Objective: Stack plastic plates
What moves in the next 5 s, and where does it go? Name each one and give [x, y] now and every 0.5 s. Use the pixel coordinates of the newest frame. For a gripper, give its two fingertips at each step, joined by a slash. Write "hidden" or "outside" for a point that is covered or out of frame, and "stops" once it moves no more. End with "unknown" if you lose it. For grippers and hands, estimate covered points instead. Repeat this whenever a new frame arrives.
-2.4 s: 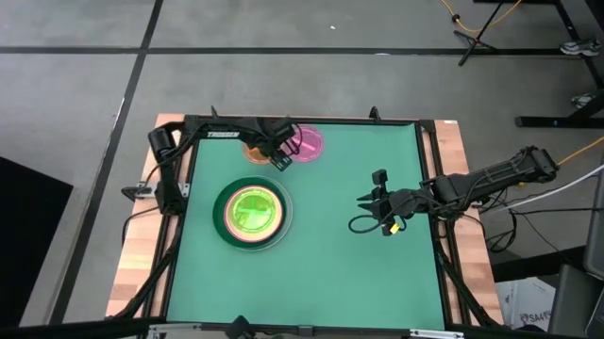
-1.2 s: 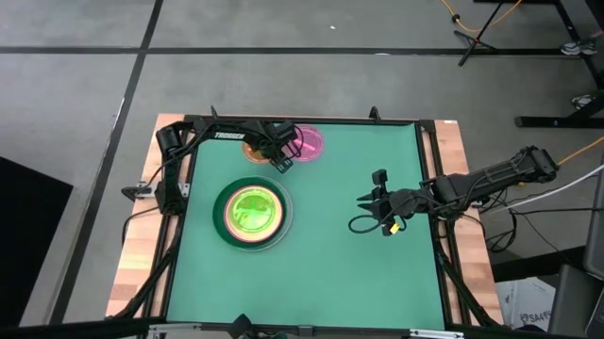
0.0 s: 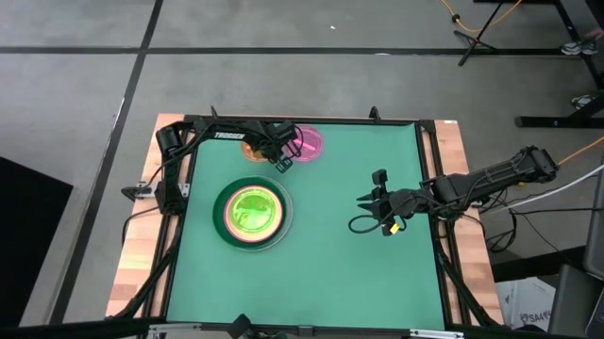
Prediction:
orange translucent plastic plate: [259, 147] [257, 150] [255, 153] [255, 160] [261, 182] [262, 199] [261, 205] [259, 205] [254, 205] stops
robot's left gripper: [275, 155]/[276, 156] [275, 156]/[275, 156] [269, 162]/[269, 162] [271, 168]/[271, 168] [271, 191]/[271, 191] [266, 217]/[266, 217] [263, 227]/[263, 227] [261, 226]/[261, 226] [254, 225]/[254, 225] stops

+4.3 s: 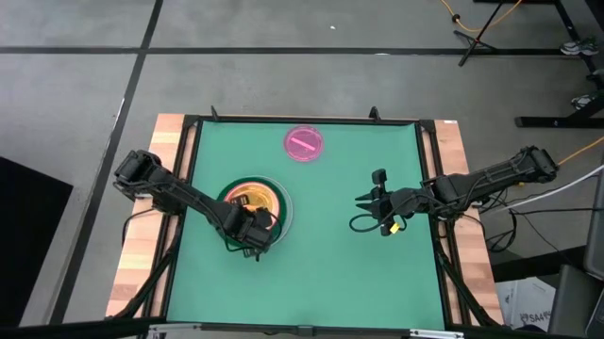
robot's left gripper: [255, 224]/[255, 225] [255, 222]/[256, 228] [255, 221]/[257, 229] [258, 222]/[260, 231] [255, 227]/[258, 236] [256, 227]/[259, 236] [257, 225]/[260, 234] [259, 225]/[262, 234] stops
robot's right gripper: [356, 204]/[356, 200] [356, 204]/[356, 200] [357, 204]/[356, 200] [357, 204]/[356, 200] [357, 201]/[356, 188] [342, 186]/[341, 171] [325, 172]/[324, 158] [307, 163]/[306, 149] [307, 166]/[305, 153] [317, 161]/[316, 149] [316, 165]/[315, 153]

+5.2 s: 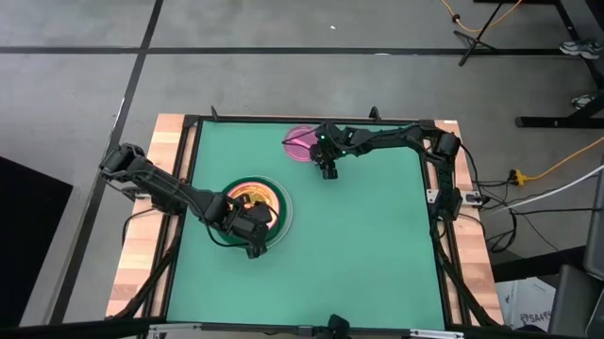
magenta translucent plastic plate: [303, 143] [303, 143] [304, 143] [309, 145] [306, 160] [298, 176] [293, 189] [288, 196] stops
robot's left gripper: [263, 223]/[266, 233] [263, 223]/[266, 233] [263, 223]/[266, 233] [264, 224]/[267, 233] [273, 222]/[276, 232] [284, 211]/[286, 221] [286, 202]/[288, 212] [285, 205]/[287, 215] [281, 207]/[282, 217] stops
robot's right gripper: [316, 163]/[315, 154] [316, 161]/[316, 155] [316, 159]/[316, 157] [315, 161]/[315, 161] [316, 171]/[316, 171] [310, 190]/[310, 190] [306, 207]/[306, 207] [303, 212]/[303, 212] [298, 214]/[298, 214] stops

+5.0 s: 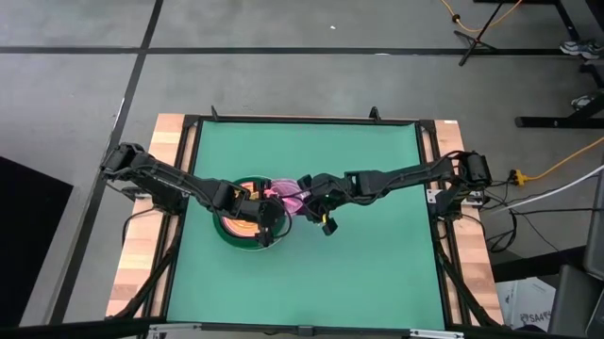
magenta translucent plastic plate: [284, 198] [283, 198] [282, 199] [271, 201] [260, 202] [252, 202] stops
robot's left gripper: [281, 211]/[282, 214] [282, 212]/[282, 213] [282, 212]/[282, 212] [278, 213]/[278, 213] [264, 213]/[264, 214] [253, 216]/[253, 216] [253, 216]/[253, 217] [254, 215]/[255, 220] [253, 213]/[255, 222] [257, 212]/[259, 221] [264, 213]/[266, 222]
robot's right gripper: [297, 214]/[297, 214] [297, 214]/[296, 212] [299, 215]/[296, 210] [315, 200]/[313, 195] [343, 187]/[341, 182] [354, 182]/[352, 176] stops

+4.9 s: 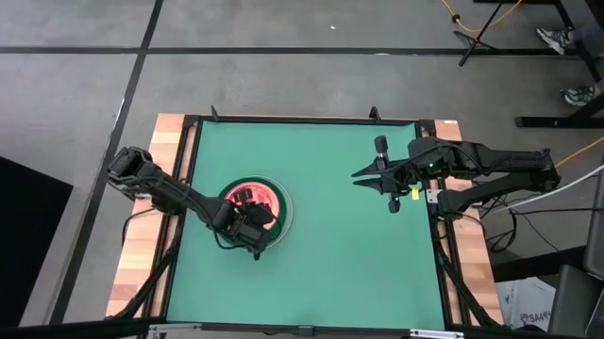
robot's left gripper: [263, 213]/[265, 221] [292, 218]/[294, 227] [295, 196]/[295, 196] [250, 162]/[250, 162] [232, 159]/[232, 159] [237, 169]/[237, 169] [230, 175]/[230, 175] [228, 175]/[228, 175] [231, 172]/[231, 172] [236, 176]/[236, 176] [236, 178]/[236, 178]
robot's right gripper: [354, 182]/[352, 176] [353, 182]/[352, 176] [358, 179]/[357, 173] [389, 166]/[388, 160] [413, 161]/[413, 155] [410, 178]/[410, 172] [399, 189]/[399, 183] [386, 195]/[387, 190] [383, 188]/[384, 183] stops

